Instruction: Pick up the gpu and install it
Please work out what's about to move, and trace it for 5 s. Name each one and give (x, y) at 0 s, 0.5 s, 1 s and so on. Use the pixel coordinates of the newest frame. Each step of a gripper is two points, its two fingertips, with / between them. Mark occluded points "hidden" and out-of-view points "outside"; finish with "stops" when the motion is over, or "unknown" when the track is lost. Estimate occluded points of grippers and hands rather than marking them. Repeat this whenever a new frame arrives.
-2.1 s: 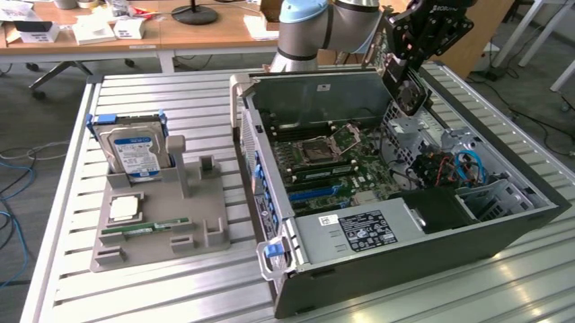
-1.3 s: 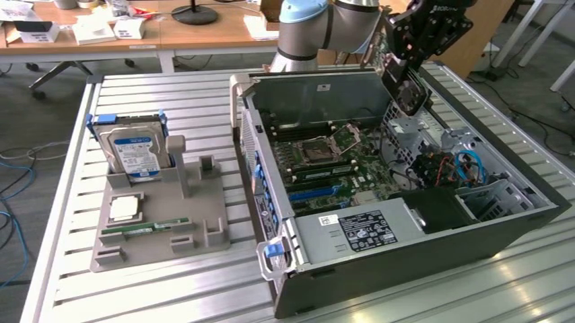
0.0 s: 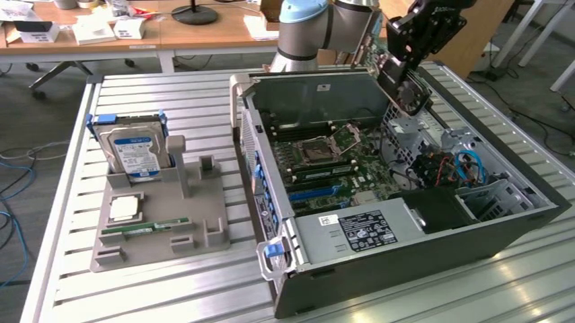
green graphics card with black fan: (394, 75) (393, 76) (392, 76) (391, 77) (390, 77) (388, 77) (387, 77) (385, 78) stops

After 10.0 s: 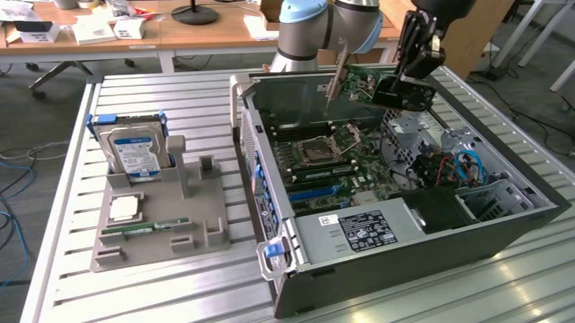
green graphics card with black fan: (380, 87) (380, 89) (379, 90) (378, 91) (378, 93) (378, 94) (378, 94) (376, 95) (374, 95) (371, 97) (369, 99)
gripper: (395, 83)/(397, 89) (394, 84)/(397, 90) (393, 85)/(396, 91) (392, 86)/(396, 92) (392, 86)/(396, 92) (392, 86)/(396, 93) (392, 87)/(396, 93) (390, 87)/(395, 93) (386, 87)/(391, 94) (383, 88)/(387, 95) (381, 90)/(386, 97)

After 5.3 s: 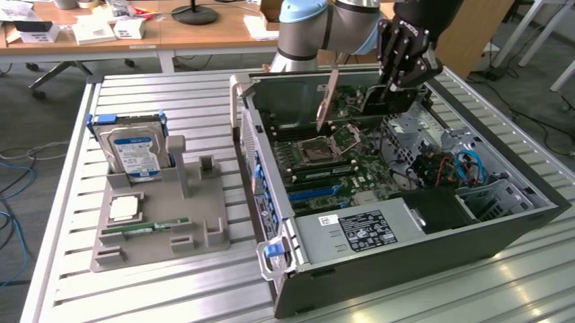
green graphics card with black fan: (367, 100) (366, 102) (365, 104) (363, 107) (361, 109) (355, 110) (352, 111) (353, 112) (353, 114) stops
gripper: (380, 92)/(385, 98) (379, 95)/(383, 102) (377, 99)/(381, 105) (375, 101)/(380, 108) (373, 102)/(377, 108) (365, 102)/(369, 109) (365, 102)/(369, 109) (366, 104)/(370, 110) stops

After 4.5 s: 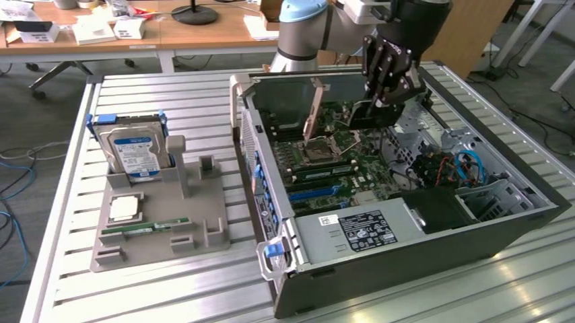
green graphics card with black fan: (354, 115) (353, 118) (352, 120) (351, 122) (350, 124) (349, 126) (348, 128) stops
gripper: (367, 106)/(371, 113) (367, 108)/(371, 115) (365, 112)/(369, 119) (364, 116)/(368, 122) (363, 119)/(367, 126) stops

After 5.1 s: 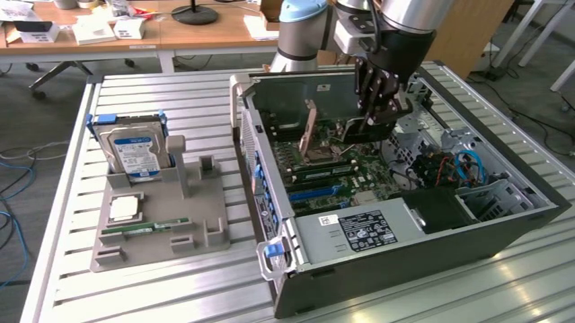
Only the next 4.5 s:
green graphics card with black fan: (346, 131) (346, 132) (346, 133) (346, 134) (344, 136) (343, 140) (342, 142) (341, 145) (341, 148) (340, 151)
gripper: (360, 122)/(364, 129) (360, 123)/(364, 129) (360, 123)/(364, 130) (360, 125)/(363, 132) (358, 128)/(362, 135) (357, 132)/(361, 139) (356, 135)/(360, 141) (355, 137)/(359, 144) (354, 139)/(358, 146) (353, 142)/(356, 149)

